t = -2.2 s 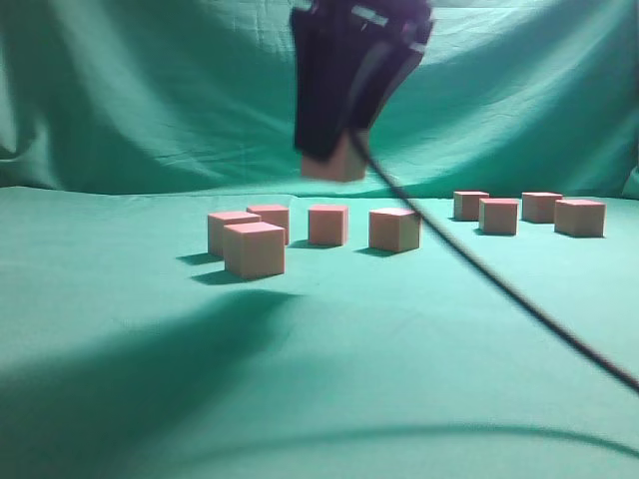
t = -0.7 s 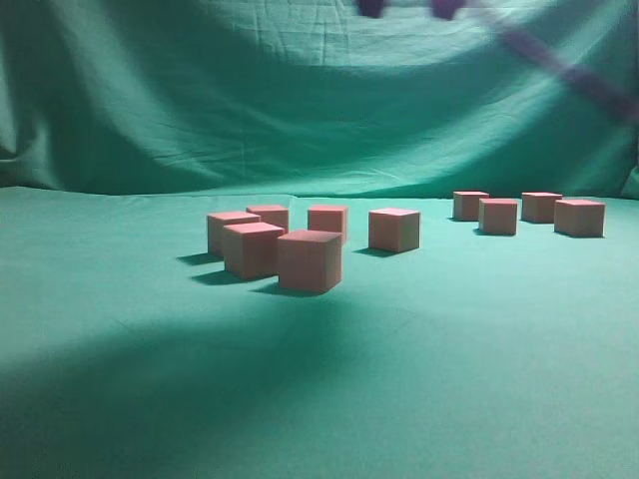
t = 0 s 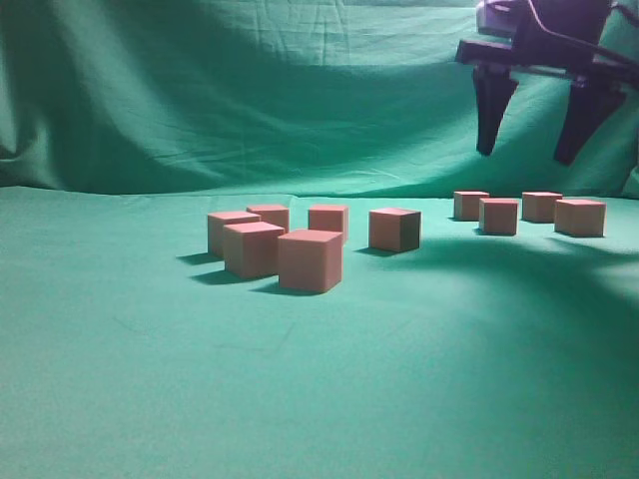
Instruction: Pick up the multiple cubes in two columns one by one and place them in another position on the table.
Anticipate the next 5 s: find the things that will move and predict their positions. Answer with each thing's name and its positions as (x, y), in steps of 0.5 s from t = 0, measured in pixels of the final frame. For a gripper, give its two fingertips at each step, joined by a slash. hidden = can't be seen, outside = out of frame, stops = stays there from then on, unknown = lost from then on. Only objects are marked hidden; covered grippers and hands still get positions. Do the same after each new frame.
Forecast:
pink cube: (310, 260) (310, 260) (310, 260) (310, 260) (310, 260) (310, 260) (308, 260) (308, 260) (282, 262) stops
pink cube: (498, 216) (498, 216) (499, 203) (523, 95) (479, 86) (384, 188) (376, 244) (376, 253) (378, 272) stops
black robot gripper: (484, 154)/(563, 163) (457, 194)/(528, 204) (470, 200)/(515, 204) (492, 94)/(539, 92) (442, 84)/(499, 80) (340, 185)/(401, 182) (331, 242)/(391, 236) (332, 251)/(392, 244) (348, 238)/(433, 232) (480, 138)/(540, 137) (599, 57)/(637, 61)

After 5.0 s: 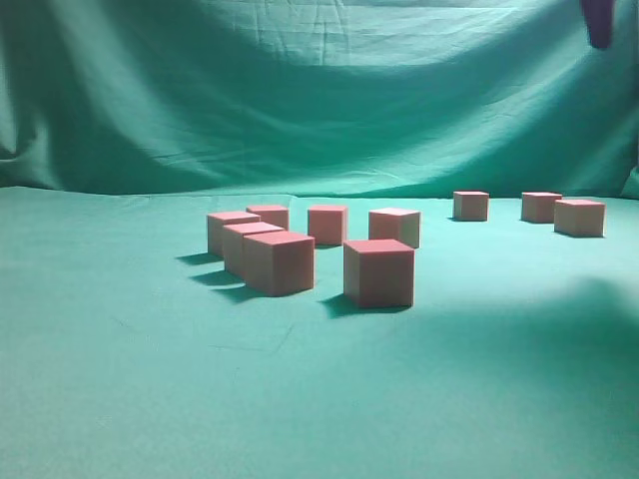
pink cube: (579, 218) (579, 218) (579, 218) (575, 210) (513, 55) hidden hidden hidden (376, 82) (377, 209) (361, 274)
black robot gripper: (600, 46)/(637, 50) (587, 186)/(637, 185) (557, 217)/(611, 212) (552, 216)/(593, 209) (491, 58)/(532, 52) outside outside outside (332, 90)/(404, 75) (335, 228)/(399, 206) (322, 290)/(382, 266)

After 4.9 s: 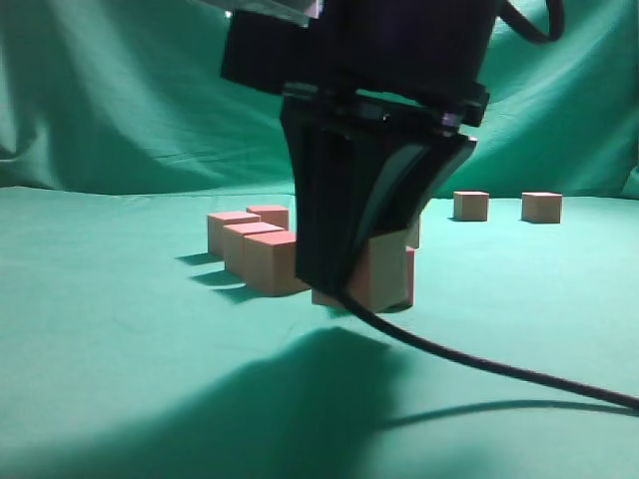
pink cube: (360, 270) (364, 290) (372, 300) stops
pink cube: (470, 206) (470, 206) (470, 206) (470, 206) (470, 206) (470, 206) (470, 206) (470, 206) (466, 191) (457, 24) (398, 4)
black robot gripper: (321, 286)/(381, 263) (325, 308)/(384, 281) (329, 316)/(393, 286) (314, 182)/(391, 175) (386, 54)/(458, 59) (485, 106)/(548, 105) (440, 187)/(493, 184) (438, 207)/(491, 204) (445, 199)/(481, 193) (435, 31)/(473, 24) (364, 13)/(416, 0)

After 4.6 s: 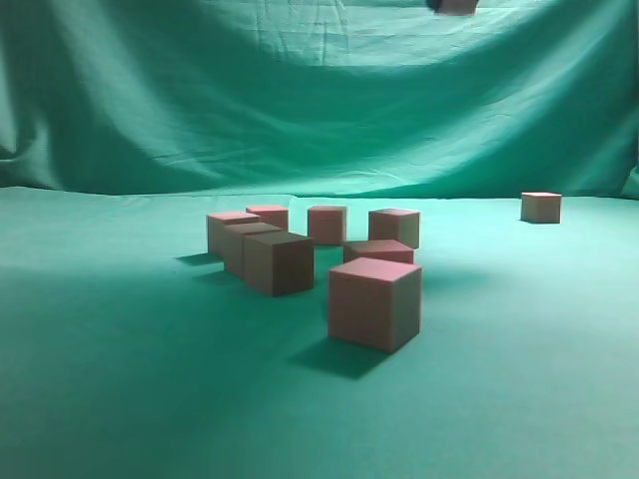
pink cube: (455, 1) (390, 4) (324, 7) (278, 157) (255, 256) (249, 300) (249, 309) stops
pink cube: (541, 207) (541, 207) (541, 207) (541, 207) (541, 207) (541, 207) (541, 207) (541, 207) (541, 207) (541, 207) (537, 181)
black robot gripper: (433, 7)/(472, 0) (354, 14)/(409, 0) (276, 20)/(345, 0) (221, 193)/(297, 155) (201, 296)/(272, 254) (187, 328)/(258, 284) (157, 223)/(250, 201) outside outside (546, 122)/(618, 119) (518, 181)/(582, 177)

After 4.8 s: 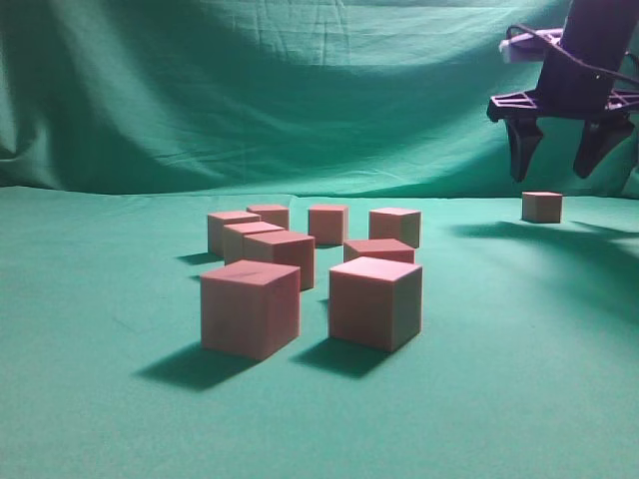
pink cube: (541, 207) (529, 126) (516, 45) (509, 0) hidden (188, 131) (158, 255) (156, 289) stops
black robot gripper: (518, 181)/(582, 177) outside outside outside outside (152, 125)/(221, 123) (121, 258)/(191, 247) (105, 288)/(203, 272) (96, 72)/(197, 63) outside outside

